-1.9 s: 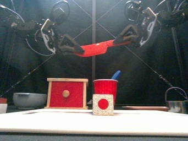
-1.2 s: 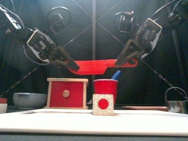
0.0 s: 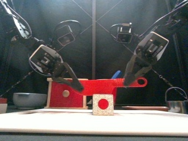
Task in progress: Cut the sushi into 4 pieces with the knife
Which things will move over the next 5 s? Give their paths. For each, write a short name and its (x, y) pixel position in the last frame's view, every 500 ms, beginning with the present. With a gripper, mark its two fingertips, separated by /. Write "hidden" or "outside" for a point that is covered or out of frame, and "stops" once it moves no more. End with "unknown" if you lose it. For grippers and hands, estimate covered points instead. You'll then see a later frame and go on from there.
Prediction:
red plastic knife: (105, 86) (106, 87) (107, 91) (108, 96) (109, 101) (108, 99) (107, 87) (106, 81) (107, 84) (107, 82) (108, 85)
left gripper: (82, 90)/(82, 88) (84, 91)/(84, 89) (85, 95)/(85, 93) (85, 101)/(85, 98) (86, 106)/(86, 103) (87, 104)/(87, 101) (86, 92)/(86, 90) (84, 86)/(84, 83) (84, 89)/(84, 86) (84, 87)/(84, 85) (85, 89)/(85, 87)
right gripper: (125, 85)/(124, 83) (126, 89)/(125, 86) (127, 93)/(126, 91) (128, 99)/(127, 96) (129, 104)/(128, 101) (127, 101)/(126, 99) (126, 87)/(124, 85) (128, 81)/(127, 78) (130, 84)/(128, 81) (129, 83)/(127, 80) (129, 86)/(128, 84)

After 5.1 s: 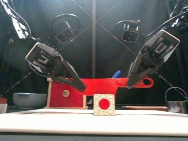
red plastic knife: (108, 86) (108, 89) (110, 96) (111, 103) (111, 103) (111, 91) (112, 76) (112, 83) (112, 84) (111, 83) (111, 89)
left gripper: (85, 89)/(85, 87) (84, 93)/(84, 91) (84, 101)/(84, 98) (84, 107)/(84, 105) (86, 107)/(86, 105) (88, 95)/(88, 93) (88, 80)/(88, 78) (86, 86)/(86, 84) (85, 88)/(85, 85) (84, 88)/(84, 85) (82, 95)/(82, 92)
right gripper: (129, 87)/(128, 84) (129, 91)/(128, 89) (131, 99)/(130, 96) (132, 106)/(131, 103) (131, 106)/(130, 103) (132, 93)/(130, 90) (135, 76)/(133, 74) (135, 87)/(133, 84) (135, 86)/(134, 83) (136, 85)/(135, 82) (137, 92)/(135, 89)

